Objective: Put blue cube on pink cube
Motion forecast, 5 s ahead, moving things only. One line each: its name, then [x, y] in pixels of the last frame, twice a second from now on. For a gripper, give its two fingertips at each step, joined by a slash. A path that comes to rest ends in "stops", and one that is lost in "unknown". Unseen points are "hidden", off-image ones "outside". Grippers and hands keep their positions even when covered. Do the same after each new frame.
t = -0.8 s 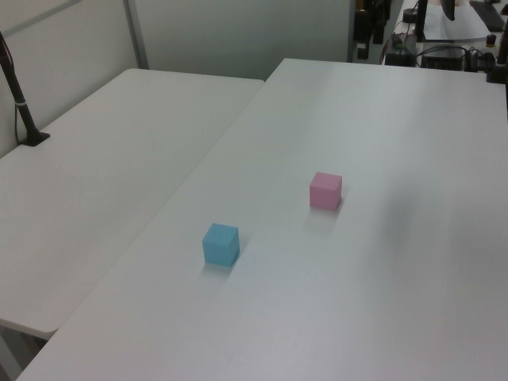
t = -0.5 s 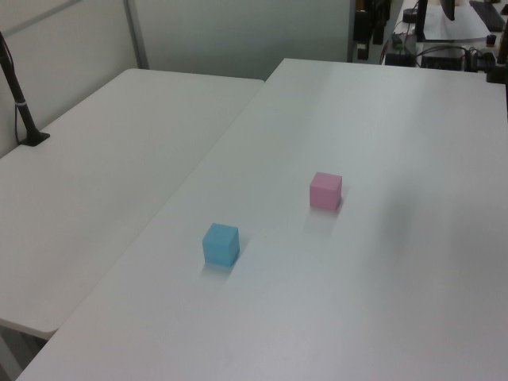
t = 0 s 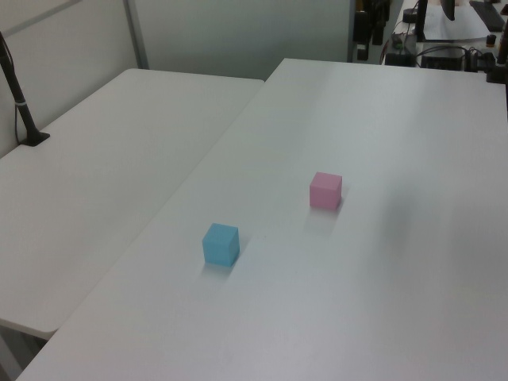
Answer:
blue cube: [221, 244] [221, 244] [221, 244] [221, 244] [221, 244] [221, 244] [221, 244] [220, 240] [218, 209] [219, 177] [239, 156]
gripper: [377, 46]/[363, 61] [369, 56]/[357, 71] [325, 91]/[314, 110] [300, 112]/[287, 131] [261, 176]/[245, 198] [238, 207]/[221, 229] [234, 223]/[218, 247] [230, 229]/[215, 252] [223, 229]/[213, 246] [225, 164]/[213, 178] [236, 139]/[224, 152]

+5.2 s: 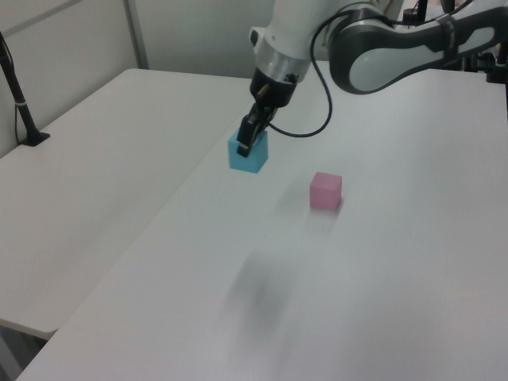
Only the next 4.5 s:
blue cube: [248, 151] [306, 118] [330, 131] [335, 153] [330, 164] [323, 159] [325, 167] stops
gripper: [255, 140]/[243, 153] [314, 108]/[303, 118] [337, 121]/[329, 133] [340, 146]/[335, 159] [334, 156]/[328, 168] [329, 153]/[321, 164] [330, 159]/[321, 170] [335, 154]/[320, 172] [337, 131]/[322, 149] [362, 81]/[352, 100]

